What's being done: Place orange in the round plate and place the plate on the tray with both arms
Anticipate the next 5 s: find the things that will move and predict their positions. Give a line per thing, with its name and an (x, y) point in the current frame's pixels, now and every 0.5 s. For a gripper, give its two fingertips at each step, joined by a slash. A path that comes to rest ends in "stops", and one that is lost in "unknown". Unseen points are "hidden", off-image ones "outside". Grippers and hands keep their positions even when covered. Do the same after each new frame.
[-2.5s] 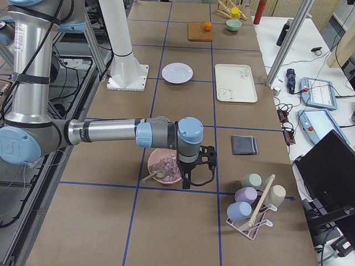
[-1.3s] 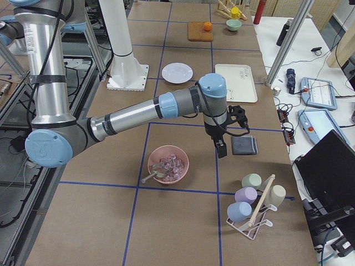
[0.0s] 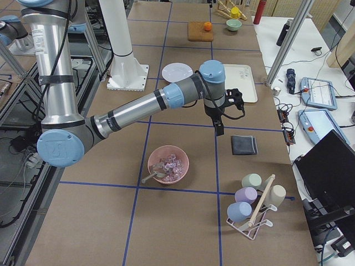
orange: (207, 26) (207, 26) (207, 26) (207, 25) (206, 24) (206, 23) (202, 32) (196, 43) (188, 56) (180, 68) (175, 74)
robot's left gripper: (215, 4)/(212, 9) (214, 15)/(211, 20) (211, 21)/(208, 26) (211, 23)/(207, 28) (209, 25)/(206, 30) (208, 24)/(205, 27) (204, 30)/(202, 34) (193, 48)/(193, 53) (183, 63)/(183, 68) (180, 69)/(180, 75) (178, 68)/(178, 76)
robot's right gripper: (213, 118)/(218, 134) (209, 111)/(212, 127) (208, 111)/(212, 126) (208, 112)/(211, 127) (207, 113)/(210, 128) (206, 113)/(210, 129) (207, 112)/(210, 127) (208, 106)/(209, 121) (208, 103)/(208, 117) stops

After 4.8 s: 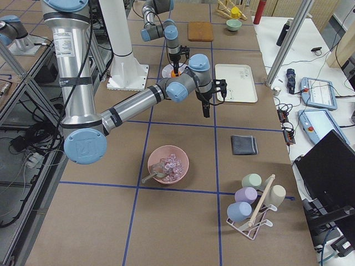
robot's left gripper: (179, 68)/(178, 76) (182, 62)/(181, 69) (200, 36)/(198, 44) (215, 7)/(211, 14) outside outside outside stops
robot's right gripper: (207, 103)/(208, 117) (207, 102)/(208, 116) (207, 90)/(206, 104) (199, 79)/(195, 92) (191, 74)/(185, 86) (189, 66)/(182, 77) (187, 63)/(181, 76) (180, 68)/(174, 80) (178, 74)/(172, 86) (177, 77)/(172, 87) (176, 78)/(172, 86)

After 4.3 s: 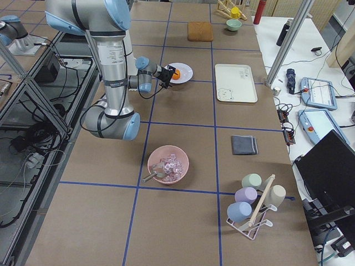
orange: (175, 74) (176, 74) (176, 74) (180, 71) (190, 67) (199, 62) (212, 59) (226, 60) (231, 67) (235, 73) (239, 78)
round white plate: (177, 73) (178, 73) (178, 72) (182, 70) (190, 66) (198, 62) (210, 59) (224, 61) (228, 68) (231, 74) (235, 79)
robot's left gripper: outside outside outside outside outside outside outside outside/(200, 3) (199, 1)/(198, 5) stops
robot's right gripper: (177, 76)/(172, 87) (176, 78)/(171, 87) (174, 81)/(173, 84) (176, 79)/(176, 81) (180, 73)/(180, 73) (188, 67)/(188, 67) (207, 62)/(207, 63) (223, 65)/(222, 66) (229, 75)/(229, 75) (232, 76)/(231, 79) (223, 77)/(218, 87)

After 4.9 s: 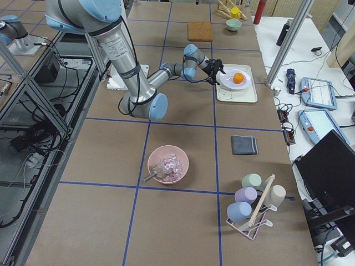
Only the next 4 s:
robot's right gripper: (224, 76)/(220, 85) (222, 84)/(221, 93) (219, 111)/(223, 122) (194, 147)/(195, 165) (181, 167)/(179, 185) (179, 168)/(176, 187) (180, 166)/(178, 185) (182, 164)/(181, 182) (183, 163)/(181, 182)

